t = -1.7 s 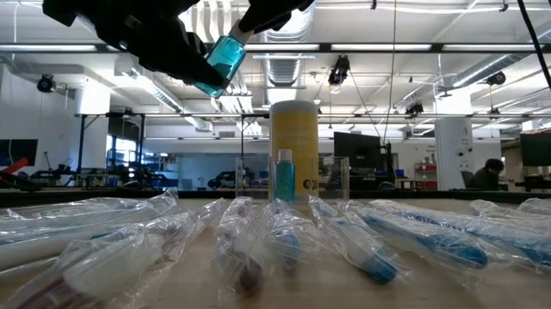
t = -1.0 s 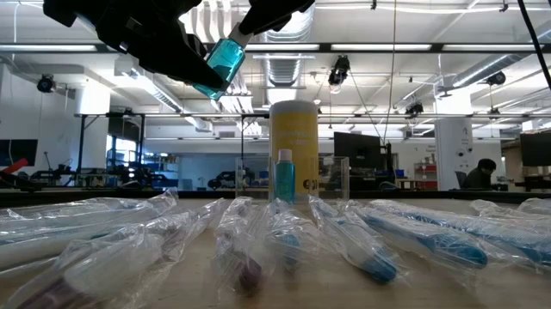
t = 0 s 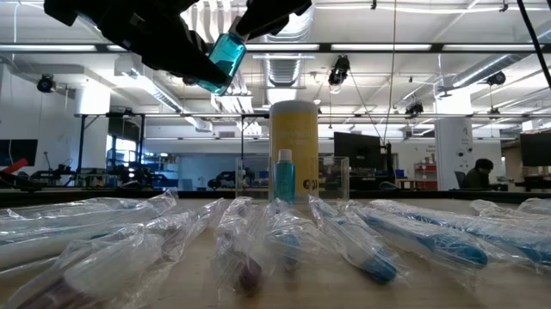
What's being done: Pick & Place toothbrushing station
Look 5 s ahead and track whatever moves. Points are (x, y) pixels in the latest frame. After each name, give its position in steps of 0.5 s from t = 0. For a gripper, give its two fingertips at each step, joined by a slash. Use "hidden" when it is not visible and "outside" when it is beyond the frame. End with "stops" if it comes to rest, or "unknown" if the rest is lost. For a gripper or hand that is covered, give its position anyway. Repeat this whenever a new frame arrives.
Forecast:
small teal mouthwash bottle: (225, 58) (226, 59) (241, 74) (265, 98) (288, 123) (283, 148) (280, 164) (282, 174) stops
robot's left gripper: (225, 77)/(223, 76) (224, 78)/(222, 77) (219, 76)/(210, 69) (175, 62)/(168, 55) (160, 63)/(157, 60) (156, 66)/(152, 63) stops
robot's right gripper: (238, 29)/(233, 38) (232, 33)/(230, 37) (257, 36)/(254, 40) (286, 68)/(283, 71) (288, 109)/(286, 111) (275, 131)/(275, 132) (273, 148)/(273, 149) (278, 162)/(278, 163) (276, 156)/(276, 158) (286, 149)/(286, 153) (285, 126)/(285, 131)

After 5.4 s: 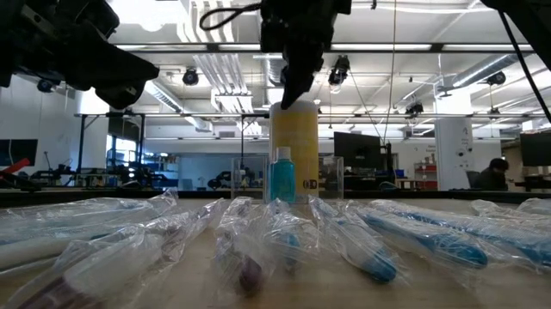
robot's left gripper: (155, 67)/(151, 63) (154, 68)/(150, 64) (153, 53)/(149, 49) (159, 56)/(159, 55) (166, 68)/(166, 68) (171, 68)/(171, 68) (168, 72)/(168, 71) (162, 91)/(162, 91) (164, 78)/(164, 77) (175, 75)/(173, 67) (174, 69)/(169, 58)
robot's right gripper: (284, 97)/(282, 106) (287, 26)/(282, 39) (335, 8)/(328, 21) (381, 14)/(381, 14) (389, 35)/(389, 35) (402, 37)/(402, 37) (402, 47)/(402, 47) (445, 56)/(445, 56) (508, 62)/(508, 62) outside outside

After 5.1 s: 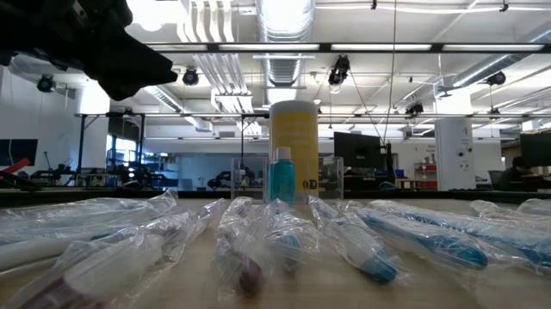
small teal mouthwash bottle: hidden hidden hidden hidden hidden hidden (526, 50) (422, 2) (367, 18) (324, 66) (300, 104)
robot's right gripper: outside outside outside outside outside outside outside outside outside (321, 51)/(320, 54) (296, 98)/(295, 98)

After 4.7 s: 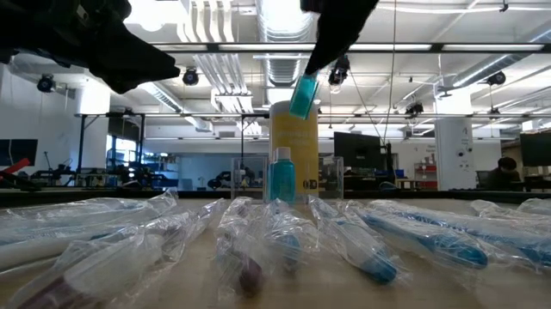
small teal mouthwash bottle: (305, 91) (296, 112) (296, 126) (297, 133) (296, 144) (296, 161) (297, 173) stops
robot's left gripper: (175, 66)/(171, 57) (174, 66)/(169, 57) (170, 68)/(163, 59) (171, 63)/(164, 54) (171, 64)/(164, 54) (169, 67)/(162, 57) (169, 68)/(162, 58) (168, 73)/(160, 64) stops
robot's right gripper: (304, 75)/(304, 76) (294, 109)/(293, 109) (288, 99)/(286, 101) (294, 117)/(292, 119) (294, 129)/(292, 130) (292, 144)/(290, 144) (293, 160)/(292, 160) (292, 163)/(290, 163) (295, 166)/(292, 165) (296, 133)/(294, 135) (345, 40)/(343, 50)

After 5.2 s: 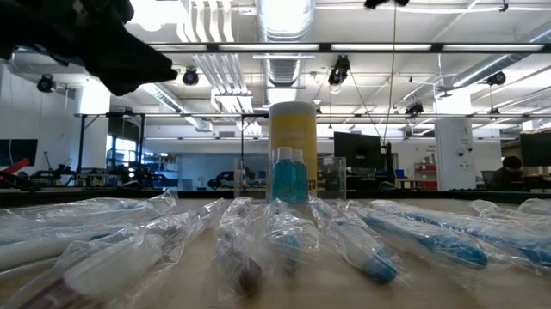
robot's left gripper: (173, 68)/(168, 58) (164, 39)/(164, 38) (157, 38)/(157, 37) (162, 48)/(160, 45) (160, 52)/(159, 48) (157, 60)/(156, 56) (156, 64)/(154, 61) (156, 64)/(154, 61) (153, 73)/(152, 70) stops
robot's right gripper: outside/(365, 2) outside outside (531, 11)/(530, 13) outside outside outside outside outside outside outside

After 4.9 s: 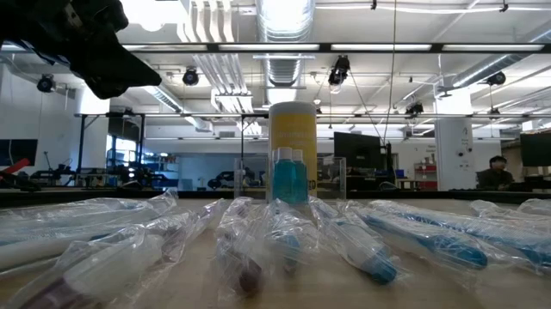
small teal mouthwash bottle: hidden hidden hidden hidden hidden (404, 39) (358, 74) (313, 110) (303, 131) (301, 150) (300, 168)
robot's right gripper: outside outside outside outside outside (373, 25)/(367, 30) (312, 93)/(309, 94) (300, 97)/(297, 98) (301, 105)/(297, 105) (298, 129)/(294, 129) (296, 151)/(292, 151)

